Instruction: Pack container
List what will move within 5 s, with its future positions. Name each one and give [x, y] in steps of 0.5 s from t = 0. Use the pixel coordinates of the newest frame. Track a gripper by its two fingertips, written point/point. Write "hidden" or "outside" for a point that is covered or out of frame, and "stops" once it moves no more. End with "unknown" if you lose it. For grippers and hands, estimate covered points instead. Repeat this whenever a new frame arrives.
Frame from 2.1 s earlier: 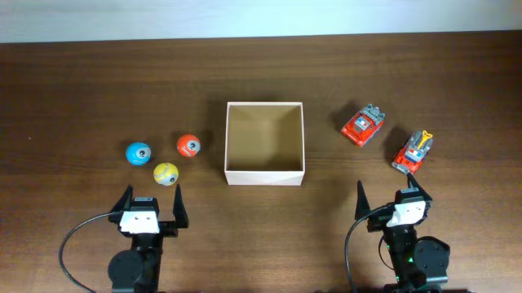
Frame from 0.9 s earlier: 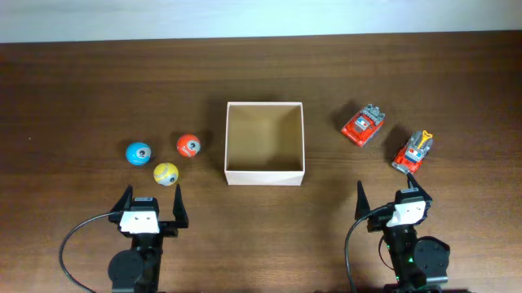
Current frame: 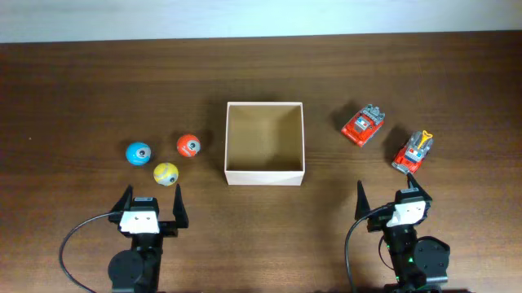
robot's right gripper: [360, 182]/[404, 175] [361, 180]/[405, 173] [363, 178]/[408, 170] [387, 192]/[441, 185] [388, 175]/[440, 172] [341, 130]/[379, 129] [360, 114]/[392, 138] [361, 116]/[387, 142] [354, 121]/[381, 145] [346, 125]/[374, 145] [350, 130]/[380, 143]

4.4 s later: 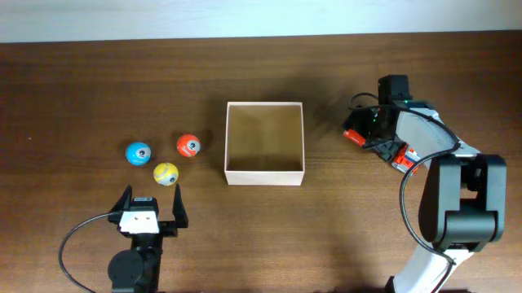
red toy fire truck with blue wheels: [364, 125] [366, 125] [368, 125] [370, 125] [373, 125] [374, 125] [372, 109] [343, 88] [293, 87] [249, 110] [243, 120]
robot's right gripper: [347, 126]/[374, 148] [347, 128]/[377, 141] [355, 131]/[387, 141] [357, 126]/[392, 128] [360, 127]/[384, 128] [360, 129]/[384, 129] [357, 110]/[381, 111] [331, 88]/[350, 91] [294, 87]/[306, 88] [240, 119]/[256, 114] [235, 130]/[259, 124]

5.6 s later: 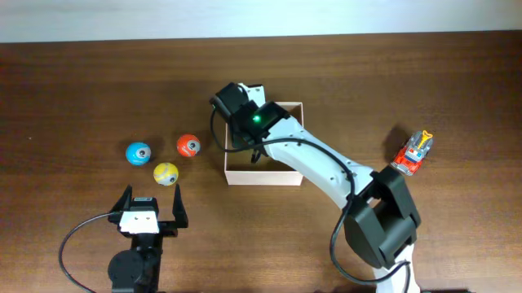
robot's right gripper: [242, 130]/[266, 128] [237, 126]/[261, 127] [233, 130]/[257, 129] [229, 131]/[257, 128] [227, 130]/[256, 126] [246, 129]/[257, 127] [260, 131]/[268, 130] [256, 135]/[264, 134] [253, 137]/[260, 137] [251, 136]/[260, 136] [258, 124]/[278, 123]

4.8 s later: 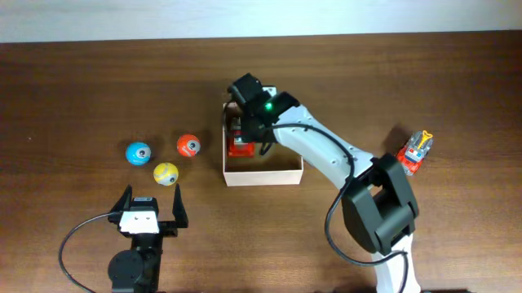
robot's right gripper: [252, 131]/[271, 131] [257, 110]/[280, 107] [333, 78]/[375, 79] [455, 86]/[503, 109] [419, 135]/[454, 155] [399, 148]/[431, 173] [402, 138]/[434, 160] [394, 147]/[426, 166] [399, 150]/[422, 162] stops

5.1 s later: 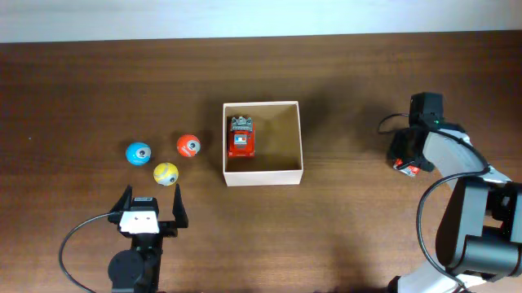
red toy truck with yellow crane: [414, 153] [407, 149] [405, 147] [397, 146] [377, 113] [332, 106] [272, 116] [278, 126] [279, 128] [277, 129] [276, 133]
robot's right gripper: [398, 153]/[420, 161] [393, 139]/[416, 146] [397, 140]/[411, 145] [390, 139]/[402, 142] [377, 105]/[389, 108] [314, 98]/[324, 96] [265, 116]/[278, 111] [268, 123]/[282, 120] [270, 122]/[283, 121] [269, 123]/[283, 122] [269, 128]/[282, 128]

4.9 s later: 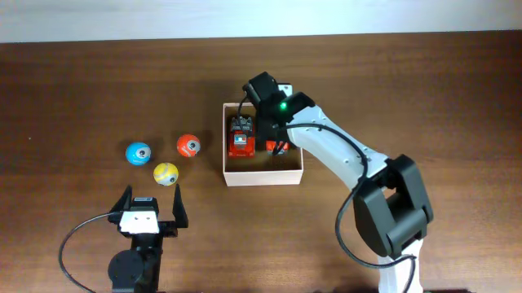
robot's left gripper: [131, 186]/[175, 185] [131, 186]/[175, 185] [131, 186]/[175, 185] [131, 186]/[175, 185] [131, 186]/[175, 185] [121, 188]/[166, 183] [113, 180]/[161, 175] [103, 159]/[155, 157] [127, 148]/[172, 152] [161, 143]/[198, 152] [126, 151]/[165, 141]
robot's right gripper: [269, 129]/[282, 129] [260, 124]/[285, 123] [261, 128]/[287, 123] [313, 73]/[358, 73] [423, 75]/[466, 100] [444, 99]/[478, 130] [459, 106]/[489, 140] stops

